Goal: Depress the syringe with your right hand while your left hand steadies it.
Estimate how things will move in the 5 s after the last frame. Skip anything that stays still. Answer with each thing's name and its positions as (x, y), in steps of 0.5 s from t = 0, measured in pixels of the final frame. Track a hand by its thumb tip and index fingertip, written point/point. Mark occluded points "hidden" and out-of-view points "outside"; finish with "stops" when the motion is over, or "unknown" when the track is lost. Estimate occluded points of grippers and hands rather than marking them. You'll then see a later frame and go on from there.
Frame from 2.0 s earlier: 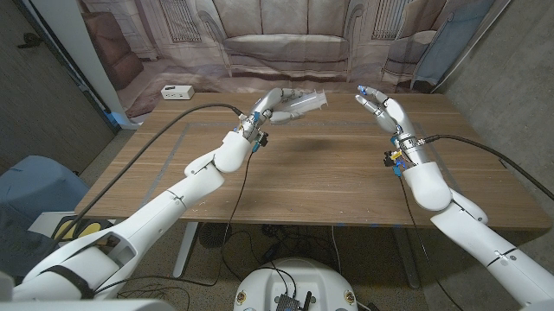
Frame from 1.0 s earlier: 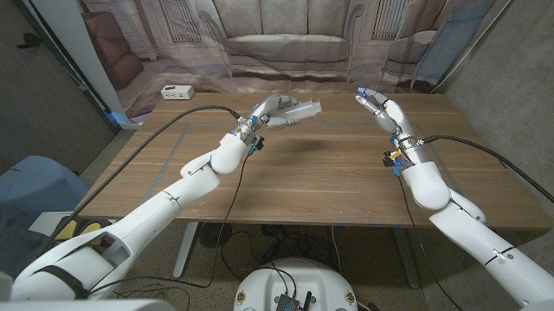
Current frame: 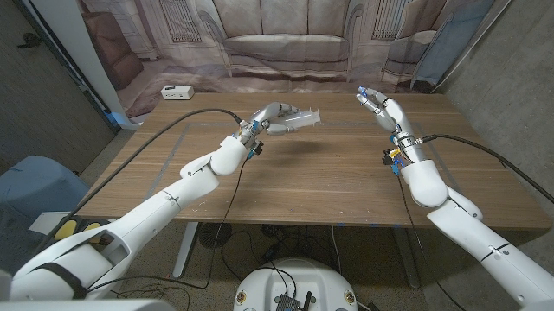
large clear plastic syringe: (293, 121) (292, 127) (290, 132) (288, 136) (286, 141) (285, 145) (285, 150) (285, 153) stops
left robot hand: (296, 130)/(300, 112) (295, 136)/(298, 118) (294, 140)/(296, 123) (291, 145)/(294, 128) (290, 149)/(292, 132) (289, 153)/(291, 136) (288, 157)/(291, 140) (288, 161)/(291, 144) stops

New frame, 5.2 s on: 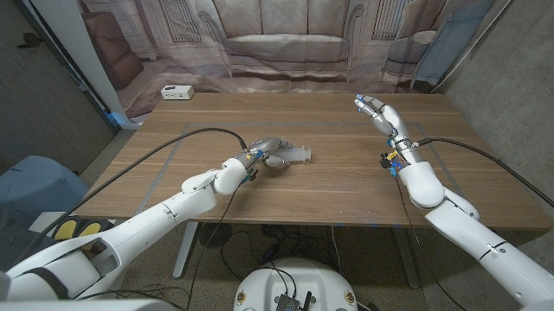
left robot hand: (289, 163)/(293, 148) (289, 163)/(293, 147) (290, 163)/(293, 146) (290, 161)/(292, 144) (291, 157)/(292, 141) (293, 152)/(292, 137) (292, 142)/(290, 129) (291, 131)/(287, 121) (290, 120)/(284, 112) (284, 109)/(278, 103) (274, 98)/(270, 96)
right robot hand: (356, 101)/(357, 96) (355, 101)/(357, 97) (355, 101)/(357, 97) (355, 101)/(357, 96) (355, 101)/(357, 96) (356, 101)/(358, 96) (358, 102)/(359, 96) (360, 105)/(361, 96) (362, 108)/(363, 97) (364, 111)/(366, 97) (366, 113)/(370, 98)

